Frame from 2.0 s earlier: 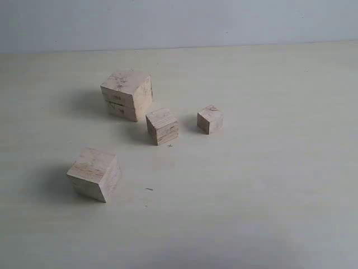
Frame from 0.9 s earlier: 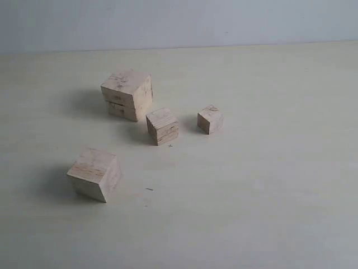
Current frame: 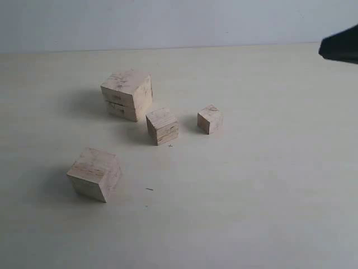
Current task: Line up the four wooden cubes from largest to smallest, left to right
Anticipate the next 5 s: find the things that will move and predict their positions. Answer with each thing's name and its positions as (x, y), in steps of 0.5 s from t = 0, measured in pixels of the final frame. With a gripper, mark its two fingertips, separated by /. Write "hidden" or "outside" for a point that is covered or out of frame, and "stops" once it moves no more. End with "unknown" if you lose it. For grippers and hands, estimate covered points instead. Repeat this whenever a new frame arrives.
largest wooden cube: (127, 95) (127, 95) (127, 95) (127, 95) (127, 95) (126, 96) (116, 103) (89, 121) (93, 122) (97, 124) (97, 124)
robot's right gripper: (319, 42)/(322, 44) (215, 20)/(234, 17) (139, 56)/(175, 33) (120, 88)/(144, 56) (118, 92)/(143, 62) (113, 101)/(137, 73) (110, 104)/(127, 82) (88, 136)/(93, 105) (93, 134)/(102, 105) (94, 137)/(103, 104) (82, 108)/(100, 74)

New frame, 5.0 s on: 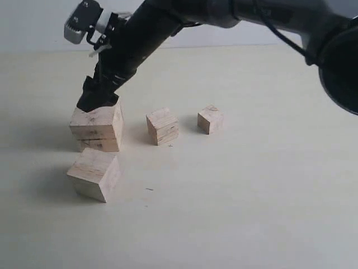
second-largest wooden cube: (95, 174) (95, 174) (95, 174) (95, 174) (95, 174) (106, 173) (122, 157) (141, 130) (143, 126) (140, 123) (137, 125)
second-smallest wooden cube: (162, 127) (162, 127) (162, 127) (162, 127) (162, 127) (162, 127) (165, 123) (169, 118) (170, 116) stops
robot's right gripper: (82, 108)/(100, 74) (76, 127)/(103, 99) (56, 156)/(94, 123) (83, 189)/(112, 152) (86, 194)/(113, 156) (95, 192)/(114, 163) (130, 159)/(142, 130) (163, 131)/(172, 109) (157, 140)/(156, 116) (155, 136)/(154, 112) (149, 140)/(149, 115)

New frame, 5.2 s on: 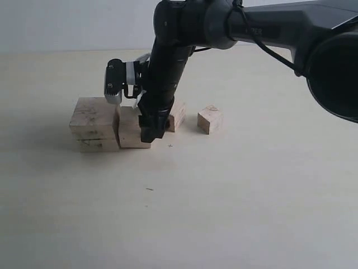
second-smallest wooden cube: (171, 115) (171, 115) (171, 115) (171, 115) (171, 115) (171, 115) (171, 115) (173, 119) (171, 125) (164, 132) (159, 132)
robot's right gripper: (146, 140)/(147, 114) (146, 139)/(146, 113) (142, 137)/(145, 108) (139, 134)/(142, 105) (142, 102)/(150, 71) (165, 101)/(178, 74) (166, 119)/(178, 94) (168, 122)/(178, 105) (173, 136)/(177, 118) (168, 139)/(170, 121) (161, 140)/(162, 122)

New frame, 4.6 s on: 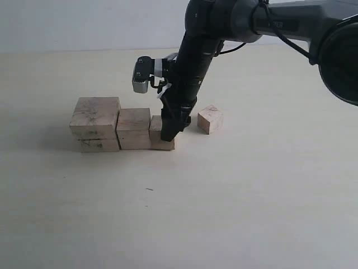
second-smallest wooden cube: (162, 133) (159, 131) (157, 130) stops
smallest wooden cube: (210, 119) (210, 119) (210, 119) (210, 119) (210, 119) (210, 119) (210, 119) (209, 120) (199, 127) (189, 126) (182, 128)
robot's right gripper: (166, 140)/(167, 122) (160, 140)/(161, 122) (159, 139)/(161, 121) (159, 139)/(161, 121) (157, 139)/(165, 112) (182, 102)/(202, 76) (194, 115)/(223, 95) (201, 124)/(218, 115) (199, 127)/(212, 116) (191, 133)/(194, 118) (184, 135)/(183, 118)

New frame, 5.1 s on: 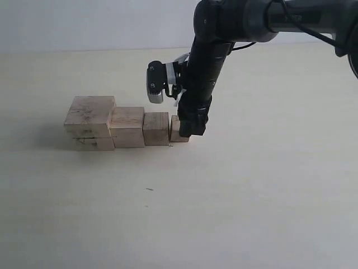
robot's right gripper: (185, 135)/(183, 118) (181, 136)/(180, 119) (181, 135)/(180, 118) (179, 137)/(180, 113) (187, 133)/(191, 110) (198, 130)/(201, 116) (194, 122)/(199, 109) (189, 131)/(195, 118) (192, 129)/(198, 115) (201, 78)/(201, 78) (198, 40)/(198, 40)

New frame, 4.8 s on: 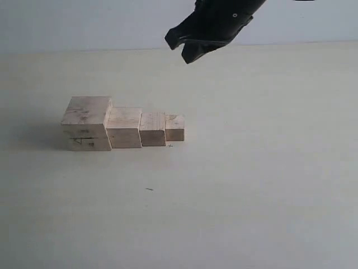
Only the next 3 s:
robot's right gripper: (186, 57)/(187, 57) (218, 1)/(218, 1) outside outside outside outside outside

